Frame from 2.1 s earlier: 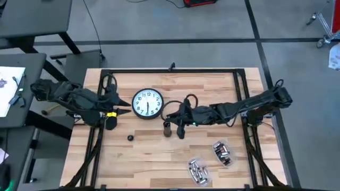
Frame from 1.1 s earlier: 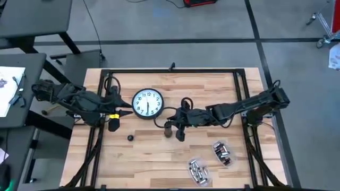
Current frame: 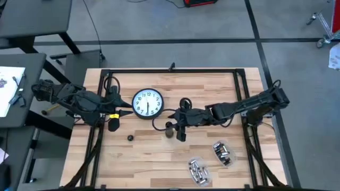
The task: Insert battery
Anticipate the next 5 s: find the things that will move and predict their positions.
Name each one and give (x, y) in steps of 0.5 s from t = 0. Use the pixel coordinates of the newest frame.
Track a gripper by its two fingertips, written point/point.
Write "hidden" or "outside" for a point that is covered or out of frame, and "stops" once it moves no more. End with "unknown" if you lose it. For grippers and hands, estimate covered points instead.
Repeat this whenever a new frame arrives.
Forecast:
black and copper battery: (225, 159) (225, 159) (225, 159) hidden hidden hidden hidden hidden hidden hidden (192, 115)
left gripper: (132, 106)/(133, 112) (134, 105)/(134, 110) (135, 102)/(136, 107) (135, 102)/(136, 106) (135, 101)/(137, 106) (135, 101)/(137, 106) (135, 101)/(137, 106) (135, 101)/(137, 106) (135, 101)/(137, 106) (139, 103)/(140, 108) (149, 106)/(150, 111)
right gripper: (168, 117)/(167, 126) (214, 121)/(215, 133) (224, 140)/(227, 147) (221, 146)/(224, 153) (219, 151)/(224, 158) (221, 154)/(225, 160) (222, 156)/(226, 160) (222, 156)/(225, 160) (220, 154)/(223, 158) (211, 141)/(212, 144) (192, 113)/(192, 116)

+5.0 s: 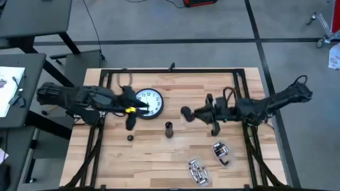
black and copper battery: (192, 115) (179, 112) (174, 111) (175, 111) (175, 110) stops
left gripper: (149, 106)/(150, 111) (169, 108)/(170, 116) (176, 109)/(178, 117) (176, 109)/(177, 115) (177, 110)/(177, 114) (177, 109)/(178, 113) (177, 107)/(179, 113) (177, 107)/(178, 112) stops
right gripper: (192, 113)/(192, 116) (179, 111)/(179, 114) (173, 110)/(173, 114) (174, 108)/(173, 112) (174, 106)/(173, 111) stops

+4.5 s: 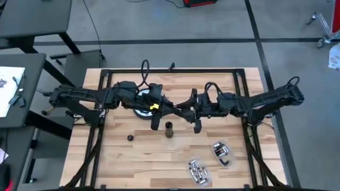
black and copper battery: (175, 108) (175, 108) (176, 107) (176, 106) (176, 106) (176, 105) (176, 110) (178, 115) stops
left gripper: (176, 107)/(176, 111) (177, 107)/(177, 111) (178, 107)/(178, 111) (178, 106)/(178, 110) (177, 103)/(177, 110) (175, 100)/(175, 107) (172, 101)/(172, 107) (172, 105)/(172, 111) (176, 109)/(176, 115) stops
right gripper: (175, 106)/(173, 111) (176, 106)/(173, 111) (176, 105)/(174, 111) (176, 105)/(175, 109) (176, 105)/(175, 108) (176, 104)/(175, 108) (175, 110)/(174, 114) (178, 114)/(177, 118) stops

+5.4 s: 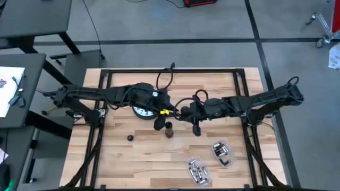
black and copper battery: (178, 116) (179, 118) (178, 116) (178, 115) (179, 108) (180, 96) (181, 87) (180, 87) (177, 93) (168, 104) (163, 108)
left gripper: (178, 111)/(178, 114) (180, 113)/(180, 116) (180, 113)/(179, 116) (180, 112)/(179, 115) (180, 104)/(179, 107) (180, 92)/(180, 95) (181, 82)/(181, 86) (180, 82)/(180, 85) (164, 88)/(163, 94) (158, 95)/(157, 103) (160, 100)/(160, 106)
right gripper: (178, 115)/(177, 119) (179, 117)/(178, 121) (178, 114)/(176, 120) (177, 113)/(175, 119) (178, 104)/(176, 111) (181, 91)/(177, 99) (182, 81)/(178, 89) (180, 84)/(178, 88) (178, 91)/(176, 94) (170, 103)/(169, 106) (165, 107)/(164, 110)

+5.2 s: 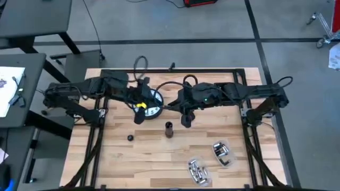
black and copper battery: (163, 107) (163, 108) (163, 106) (164, 105) (167, 113) (169, 120) (169, 122) (169, 124) stops
left gripper: (161, 102)/(161, 106) (164, 107)/(163, 109) (164, 106)/(163, 108) (164, 105)/(163, 107) (155, 104)/(155, 106) (149, 103)/(148, 105) stops
right gripper: (165, 106)/(164, 108) (165, 107)/(164, 109) (165, 104)/(164, 108) (165, 102)/(164, 106) (167, 110)/(167, 114) (169, 118)/(169, 121) (169, 119)/(168, 123) (169, 119)/(168, 124) (178, 121)/(178, 128) (194, 125)/(195, 133) (209, 128)/(213, 139)

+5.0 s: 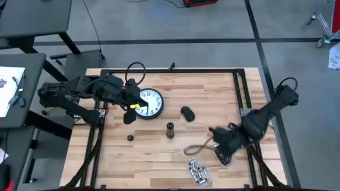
right gripper: (209, 128)/(213, 139) (211, 142)/(217, 152) (211, 145)/(218, 154) (211, 139)/(217, 150) (210, 135)/(216, 148) (209, 133)/(216, 147) (209, 133)/(216, 147) (211, 132)/(217, 147) (211, 132)/(217, 147) (212, 130)/(218, 146) (215, 138)/(220, 151)

